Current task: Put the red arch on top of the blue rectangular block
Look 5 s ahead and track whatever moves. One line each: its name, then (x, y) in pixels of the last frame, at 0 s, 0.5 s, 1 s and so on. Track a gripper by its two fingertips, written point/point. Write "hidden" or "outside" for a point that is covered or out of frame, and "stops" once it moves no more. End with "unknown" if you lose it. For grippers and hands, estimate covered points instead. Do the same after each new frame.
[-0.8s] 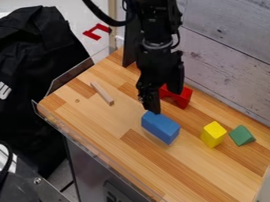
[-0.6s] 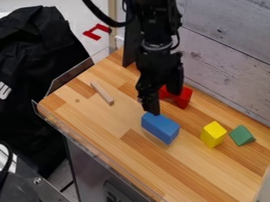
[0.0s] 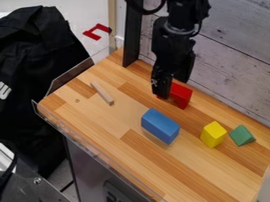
red arch block: (175, 94) (175, 94) (175, 94) (175, 94) (175, 94) (175, 94) (173, 91) (170, 84) (161, 87) (154, 99) (163, 108)
black robot gripper: (163, 98)/(182, 81) (169, 99)/(184, 82) (169, 98)/(182, 81) (169, 97)/(180, 79) (169, 98)/(179, 81) (170, 102)/(177, 86) (168, 101)/(174, 88) (164, 94)/(170, 82) (154, 98)/(161, 85) (148, 111)/(156, 97) (157, 120)/(166, 105)

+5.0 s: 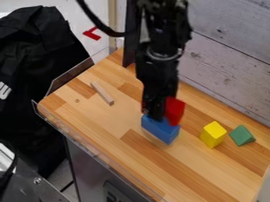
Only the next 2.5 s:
red arch block: (163, 108) (166, 112) (168, 115) (165, 115) (162, 114) (161, 113)
black robot gripper: (157, 120)/(166, 105) (160, 123)/(169, 109) (162, 126)/(171, 112) (159, 126)/(168, 112) (155, 125)/(168, 109) (152, 124)/(168, 105)

